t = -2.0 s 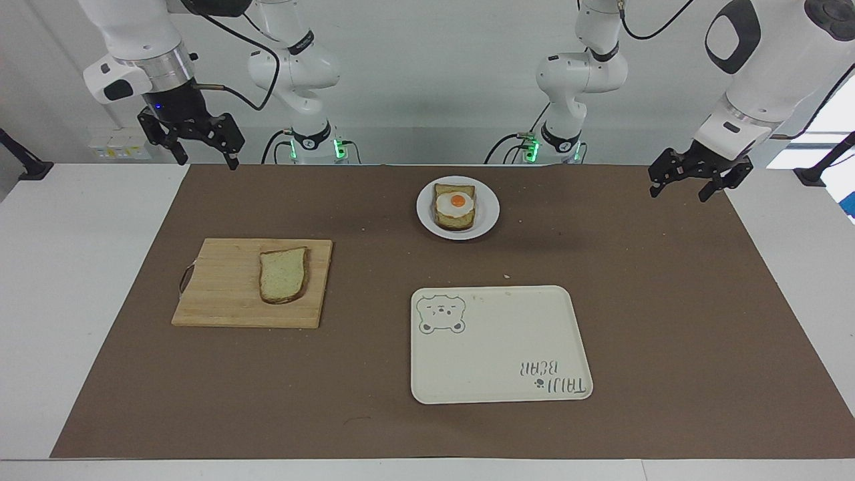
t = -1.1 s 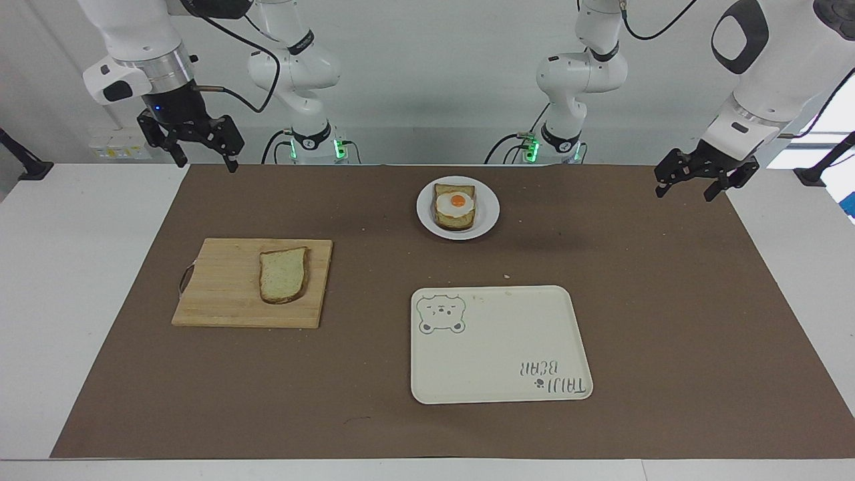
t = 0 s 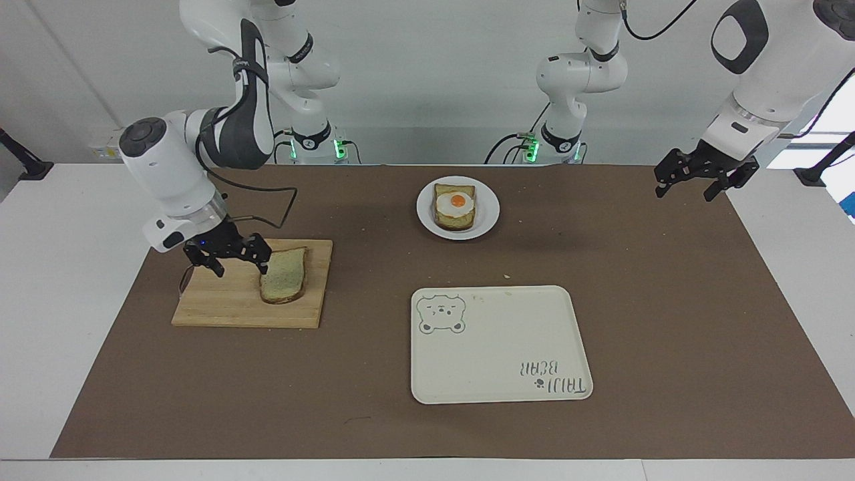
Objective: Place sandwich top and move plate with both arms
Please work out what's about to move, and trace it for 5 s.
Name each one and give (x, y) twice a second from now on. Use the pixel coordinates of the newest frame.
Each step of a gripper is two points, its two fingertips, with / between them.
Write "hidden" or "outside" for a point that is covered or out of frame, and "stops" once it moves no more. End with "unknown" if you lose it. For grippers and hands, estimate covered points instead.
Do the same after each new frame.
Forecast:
plain bread slice: (283, 274) (283, 274) (283, 274) (283, 275) (286, 273) (312, 251) (385, 232) (438, 221) (461, 213) stops
robot's right gripper: (224, 275)/(264, 272) (240, 282)/(276, 276) (248, 281)/(276, 276) (262, 281)/(267, 280) (263, 279)/(265, 279) (286, 251)/(288, 250) (362, 236)/(365, 236) (425, 225)/(427, 224) (445, 217)/(448, 216) (442, 216)/(444, 216) (432, 222)/(450, 218)

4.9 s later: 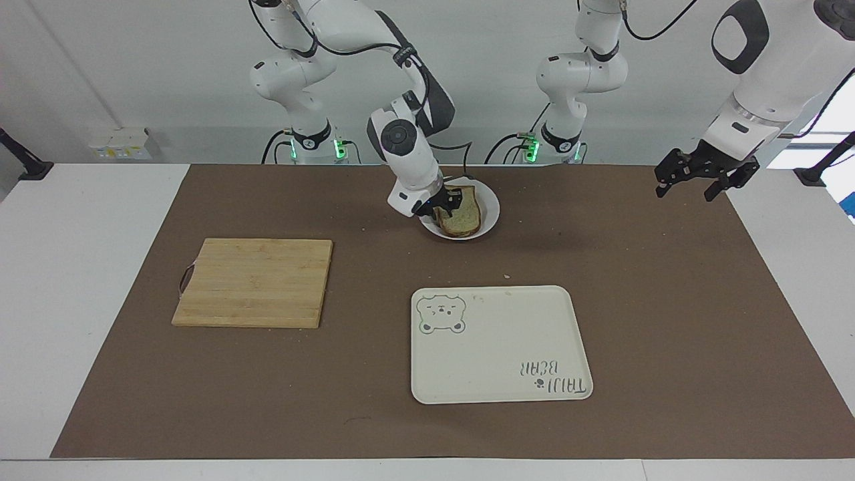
plain bread slice: (460, 211) (457, 210) (457, 210) (457, 210) (457, 210) (457, 210) (458, 209) (458, 208) (475, 219) (482, 240) (508, 282)
white round plate: (458, 207) (458, 207) (458, 207) (458, 207) (458, 207) (458, 207) (458, 207) (458, 207) (475, 217) (481, 239) (505, 279)
toast with fried egg: (454, 207) (454, 207) (454, 207) (454, 207) (454, 207) (454, 207) (455, 207) (456, 207) (473, 216) (478, 238) (501, 278)
robot's left gripper: (662, 194)/(706, 196) (662, 194)/(706, 196) (647, 190)/(690, 195) (567, 199)/(600, 209) (516, 207)/(541, 220) (487, 205)/(506, 216) (483, 206)/(493, 212) (484, 207)/(487, 209) (505, 212)/(506, 213) (513, 233)/(514, 234) (541, 270)/(542, 271)
robot's right gripper: (436, 218)/(449, 216) (380, 248)/(416, 244) (295, 252)/(335, 252) (244, 214)/(285, 216) (205, 182)/(250, 186) (199, 171)/(246, 175) (198, 166)/(246, 168) stops

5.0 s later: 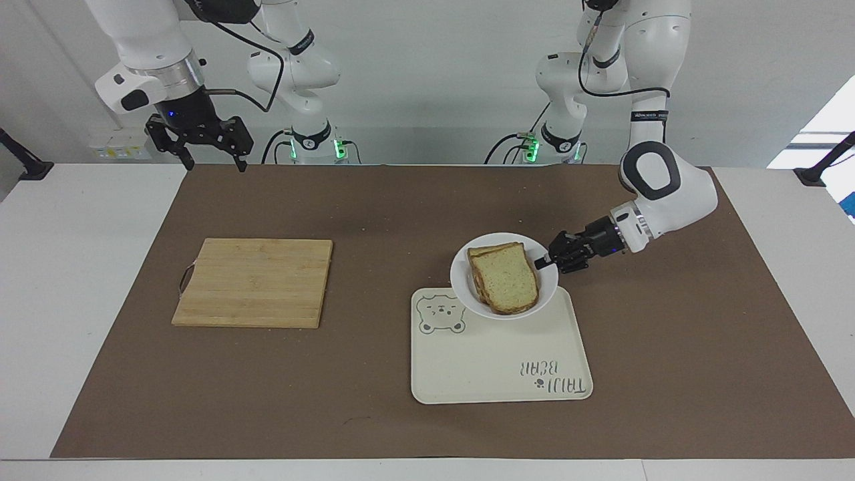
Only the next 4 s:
plain bread slice: (506, 278) (521, 320) (500, 333) (487, 334) stops
white round plate: (504, 275) (518, 314) (498, 327) (486, 329) stops
toast with fried egg: (500, 274) (513, 313) (494, 326) (482, 329) stops
robot's left gripper: (538, 267)/(539, 269) (552, 301)/(553, 302) (530, 314)/(532, 315) (526, 319)/(537, 323) (581, 315)/(608, 321) (627, 283)/(666, 286) (652, 228)/(697, 231) (655, 188)/(702, 191) unknown

